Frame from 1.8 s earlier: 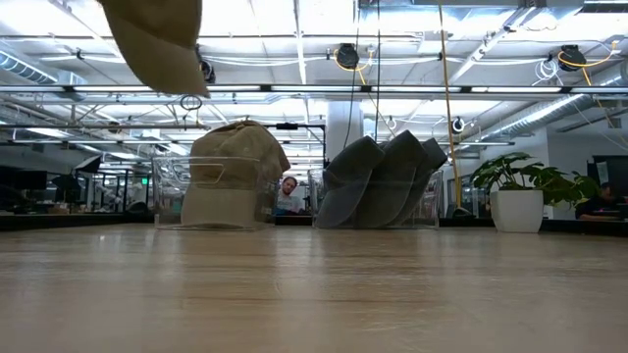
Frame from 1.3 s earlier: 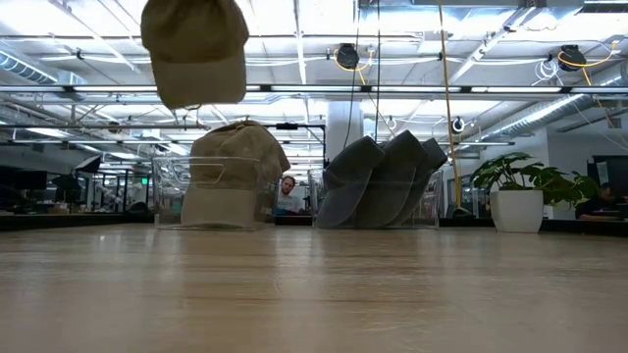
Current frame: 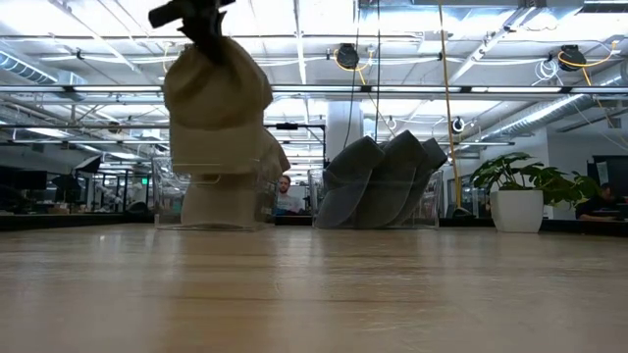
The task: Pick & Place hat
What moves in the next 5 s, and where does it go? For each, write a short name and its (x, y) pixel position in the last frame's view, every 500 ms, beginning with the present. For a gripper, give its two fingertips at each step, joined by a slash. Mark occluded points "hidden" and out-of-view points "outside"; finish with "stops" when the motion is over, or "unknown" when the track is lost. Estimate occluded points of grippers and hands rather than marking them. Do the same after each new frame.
tan baseball cap: (217, 106) (217, 125) (217, 144) (217, 160) (219, 162) (221, 163) (221, 163) (221, 166) (220, 175) stops
robot's left gripper: (223, 62)/(223, 63) (227, 99)/(227, 99) (228, 104)/(227, 105) (222, 116)/(220, 118) (224, 109)/(220, 114) (219, 76)/(220, 77) (206, 90)/(206, 78) (219, 105)/(225, 104) (226, 131)/(236, 131) (228, 135)/(238, 135) (229, 71)/(237, 59)

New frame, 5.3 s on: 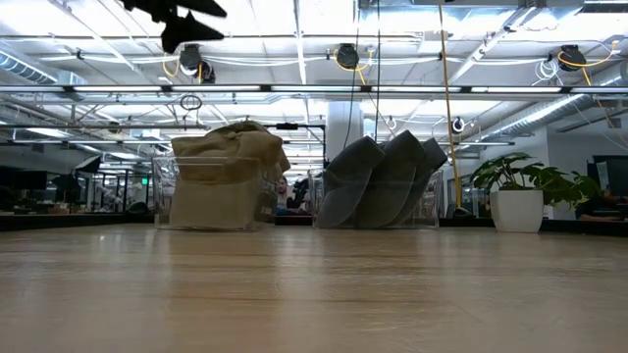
robot's left gripper: (223, 38)/(226, 16) outside outside outside outside outside (141, 40)/outside (158, 61)/(137, 17) (168, 100)/(159, 63) (168, 124)/(165, 89) (170, 122)/(164, 86)
robot's right gripper: outside outside outside outside outside/(436, 12) (446, 32)/(447, 60) (455, 62)/(452, 91) (457, 77)/(456, 105) (457, 124)/(468, 143) (470, 162)/(482, 175) (471, 164)/(483, 177)

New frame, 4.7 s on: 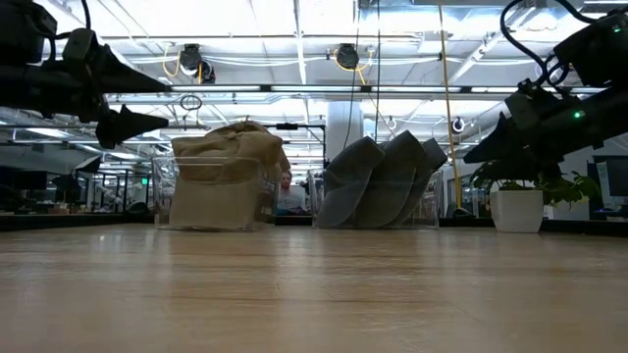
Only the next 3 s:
robot's right gripper: (471, 164)/(483, 177) (471, 164)/(484, 177) (468, 125)/(478, 147) (475, 84)/(480, 114) stops

